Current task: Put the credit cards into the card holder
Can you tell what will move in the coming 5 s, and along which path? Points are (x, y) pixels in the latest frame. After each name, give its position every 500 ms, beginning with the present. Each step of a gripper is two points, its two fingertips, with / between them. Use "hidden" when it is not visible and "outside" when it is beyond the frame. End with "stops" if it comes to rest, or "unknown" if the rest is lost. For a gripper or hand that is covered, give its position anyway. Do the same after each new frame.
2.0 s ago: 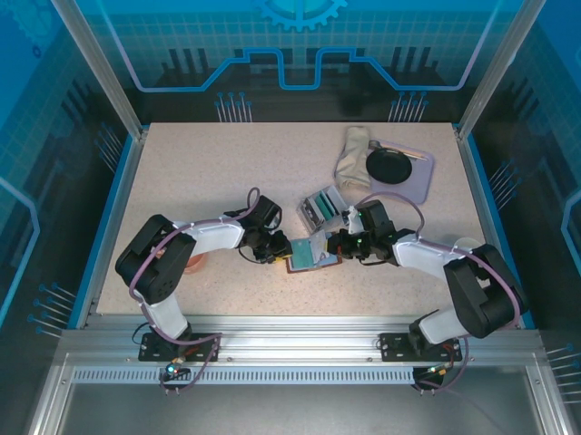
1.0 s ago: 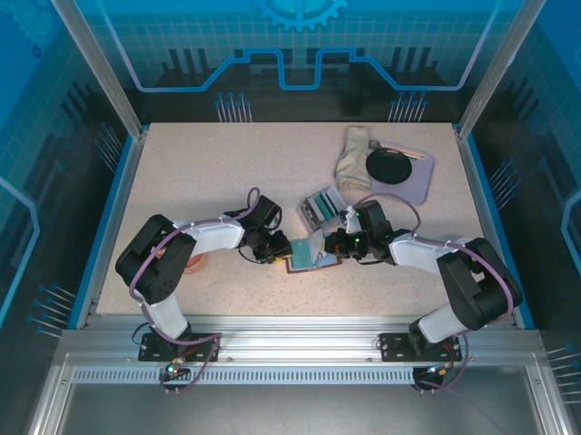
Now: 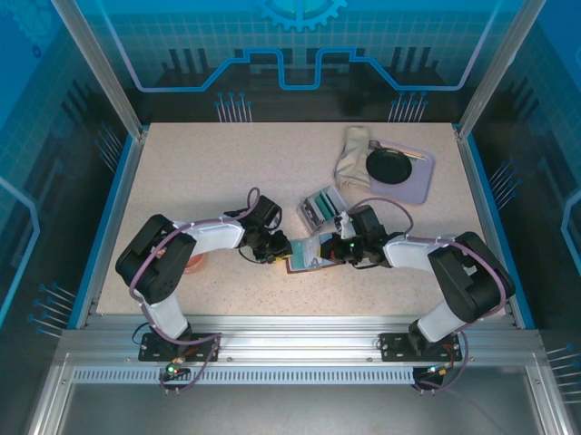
robot's left gripper: (284, 258)/(289, 256) (284, 258)/(289, 256) (284, 258)/(289, 256) (282, 256)/(290, 253) (274, 245)/(287, 238) (278, 231)/(290, 220) stops
robot's right gripper: (319, 254)/(319, 254) (307, 257)/(309, 258) (310, 258)/(313, 258) (312, 247)/(321, 249) (316, 205)/(327, 202) (307, 210)/(317, 205) (310, 213)/(321, 205) (313, 211)/(322, 204) stops

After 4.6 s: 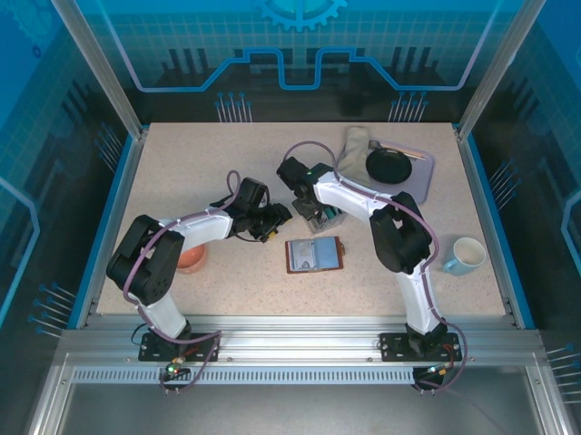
clear box of cards: (321, 209) (323, 208) (325, 207) (326, 207) (326, 207) (328, 206) (331, 205) (335, 203) stops
black VIP credit card: (311, 214) (312, 214) (313, 213) (313, 213) (313, 212) (313, 211) (314, 209) (314, 206) (317, 202) (320, 197) (321, 197)
robot's left gripper: (276, 231)/(288, 220) (276, 231)/(288, 220) (276, 231)/(288, 220) (276, 231)/(288, 220) (276, 231)/(288, 220) (276, 231)/(288, 220) (276, 231)/(288, 220) (276, 231)/(288, 220) (280, 225)/(292, 214) (308, 205)/(315, 193) (316, 196)/(319, 190)
robot's right gripper: (312, 211)/(321, 204) (315, 209)/(322, 204) (318, 209)/(325, 204) (320, 209)/(328, 202) (321, 208)/(328, 202) (323, 207)/(329, 202) (325, 206)/(330, 202) (327, 202)/(328, 202) (332, 195)/(332, 195) stops

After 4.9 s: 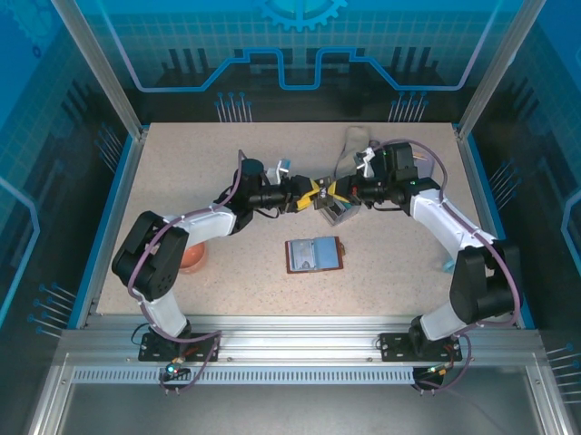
black VIP credit card: (322, 193) (318, 214) (314, 236) (311, 253) (314, 254) (316, 253) (317, 252) stops
robot's left gripper: (315, 197)/(318, 189) (317, 194)/(317, 193) (306, 238)/(307, 238) (306, 248)/(306, 248) (309, 251)/(310, 251) (311, 251)/(312, 251) (316, 250)/(319, 249) (315, 253)/(319, 250) (311, 254)/(315, 252) (314, 251)/(315, 251) (319, 250)/(320, 249)
robot's right gripper: (330, 192)/(330, 192) (331, 194)/(332, 195) (333, 236)/(348, 240) (333, 254)/(350, 254) (339, 254)/(349, 254) (336, 252)/(342, 252) stops

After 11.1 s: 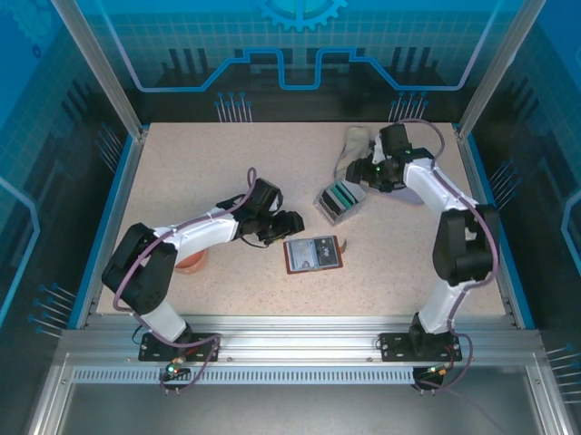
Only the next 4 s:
clear box of cards: (340, 200) (338, 201) (320, 208) (320, 208) (320, 208) (320, 207) (322, 207) (323, 206) (326, 205)
black credit card: (331, 204) (330, 204) (309, 208) (309, 208) (309, 208) (309, 208) (310, 208) (311, 208) (307, 201)
robot's left gripper: (284, 236)/(301, 230) (277, 230)/(296, 221) (275, 230)/(294, 221) (263, 225)/(280, 212) (256, 230)/(276, 214) (251, 230)/(271, 213) stops
robot's right gripper: (350, 179)/(370, 185) (335, 185)/(352, 191) (325, 200)/(342, 202) (308, 193)/(323, 188) (306, 207)/(318, 202) (307, 207)/(319, 201) (311, 204)/(319, 199) (313, 202)/(317, 199) (312, 199)/(313, 198)

